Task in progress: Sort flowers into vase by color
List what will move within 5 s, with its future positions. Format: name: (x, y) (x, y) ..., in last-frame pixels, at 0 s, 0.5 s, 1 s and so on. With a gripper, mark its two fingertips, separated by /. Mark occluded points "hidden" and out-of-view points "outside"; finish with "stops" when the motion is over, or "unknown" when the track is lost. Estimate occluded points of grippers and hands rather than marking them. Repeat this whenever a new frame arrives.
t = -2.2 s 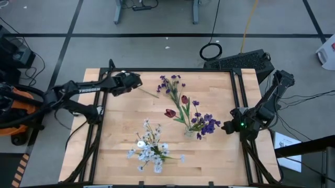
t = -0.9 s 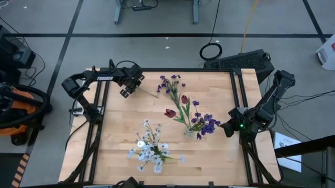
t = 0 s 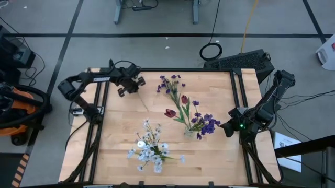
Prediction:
white tulip: (136, 89) (144, 77) (143, 94) (132, 111) (130, 122) (132, 131) (134, 139) (138, 142) (142, 144) (145, 146) (148, 145)
robot's left gripper: (136, 92)/(136, 92) (143, 83)/(143, 83) (144, 95)/(144, 95) (134, 115)/(134, 115) (122, 132)/(122, 132) (133, 140)/(133, 140) (149, 145)/(149, 145) (153, 146)/(153, 146) (153, 144)/(153, 144) (154, 145)/(154, 146) (158, 148)/(158, 149)

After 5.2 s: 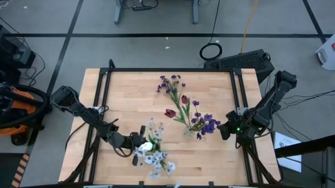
robot's left gripper: (157, 149)/(157, 149) (156, 150)/(154, 156) (140, 137)/(139, 143) (131, 118)/(132, 121) (125, 109)/(125, 109) (127, 105)/(127, 106) (127, 104)/(127, 104) (126, 106)/(126, 106) stops
robot's right gripper: (217, 127)/(217, 127) (216, 128)/(216, 128) (216, 128)/(216, 128) (213, 118)/(213, 118) (212, 101)/(212, 101) (201, 79)/(201, 79) (181, 66)/(181, 66) (175, 68)/(175, 68) (176, 85)/(177, 85) (178, 99)/(182, 96) (177, 107)/(182, 103)

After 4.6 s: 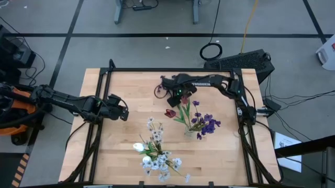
purple flower bunch: (172, 91) (172, 91) (172, 92) (173, 93) (167, 93) (164, 74) (174, 75) (174, 86) (175, 93) (175, 96) (175, 99)
robot's right gripper: (179, 102)/(184, 99) (176, 107)/(182, 103) (172, 108)/(177, 104) (175, 111)/(180, 108) (175, 106)/(175, 106) (175, 89)/(175, 89) (180, 91)/(180, 91) (180, 102)/(180, 102) (181, 108)/(181, 108) (182, 112)/(182, 112) (182, 113)/(182, 113)

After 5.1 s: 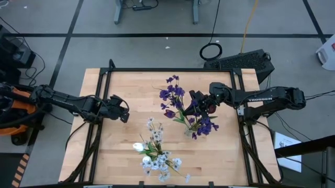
purple flower bunch: (175, 100) (175, 102) (175, 105) (178, 111) (183, 107) (187, 107) (189, 108) stops
robot's left gripper: (127, 109)/(127, 109) (127, 109)/(127, 109) (127, 109)/(127, 109) (128, 109)/(128, 109) (128, 109)/(128, 109) (128, 109)/(128, 109) (128, 109)/(128, 109) (128, 109)/(128, 109) (128, 104)/(128, 104) (126, 101)/(126, 101) (139, 111)/(139, 111)
robot's right gripper: (182, 114)/(182, 114) (183, 116)/(182, 115) (185, 118)/(184, 116) (190, 116)/(190, 116) (194, 112)/(194, 112) (195, 114)/(194, 111) (204, 109)/(202, 106) (208, 93)/(208, 89) (217, 78)/(218, 78) (213, 95)/(213, 95) (203, 100)/(203, 100)

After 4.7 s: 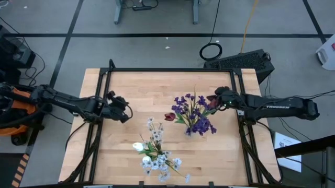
robot's left gripper: (127, 102)/(127, 102) (141, 114)/(141, 114) (138, 111)/(138, 111) (134, 108)/(134, 108) (134, 111)/(134, 111) stops
robot's right gripper: (206, 97)/(206, 97) (200, 102)/(200, 102) (200, 102)/(200, 102) (200, 102)/(200, 102) (200, 103)/(200, 103) (203, 109)/(203, 109) (209, 109)/(209, 109) (211, 111)/(211, 111) stops

